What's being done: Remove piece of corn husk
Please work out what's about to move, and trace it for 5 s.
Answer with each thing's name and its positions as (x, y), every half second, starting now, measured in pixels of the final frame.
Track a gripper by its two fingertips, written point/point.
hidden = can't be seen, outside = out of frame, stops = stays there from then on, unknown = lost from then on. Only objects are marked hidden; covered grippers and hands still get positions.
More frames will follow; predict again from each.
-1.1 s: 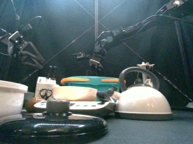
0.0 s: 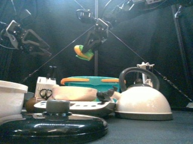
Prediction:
toy corn with green husk: (84, 53) (86, 57) (82, 56) (81, 58) stops
left gripper: (49, 47)/(51, 55) (62, 37)/(65, 44) (71, 47)/(72, 48) (74, 50)/(76, 50) (76, 54)/(76, 51) (76, 56)/(76, 52) stops
right gripper: (82, 52)/(87, 51) (84, 56)/(88, 55) (80, 54)/(84, 54) (79, 57)/(84, 56) (79, 58)/(84, 57) (79, 59)/(84, 58) (78, 59)/(84, 58) (78, 59)/(84, 58) (79, 58)/(87, 59) (80, 59)/(86, 59) (80, 60)/(84, 58)

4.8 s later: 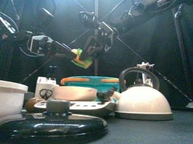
toy corn with green husk: (81, 59) (80, 58) (80, 57) (80, 58) (85, 53) (91, 47) (94, 46) (95, 50) (95, 50) stops
left gripper: (76, 56)/(75, 53) (76, 56)/(75, 53) (76, 58)/(75, 54) (77, 60)/(75, 55) (79, 51)/(77, 54) (82, 43)/(79, 52) (86, 42)/(83, 55) (89, 49)/(87, 58) (90, 53)/(89, 55) (90, 54)/(89, 56) (90, 55)/(89, 56)
right gripper: (80, 60)/(85, 59) (79, 59)/(84, 58) (78, 58)/(83, 57) (78, 59)/(83, 58) (84, 54)/(88, 52) (89, 48)/(92, 46) (92, 47)/(94, 45) (93, 52)/(95, 49) (92, 51)/(95, 49) stops

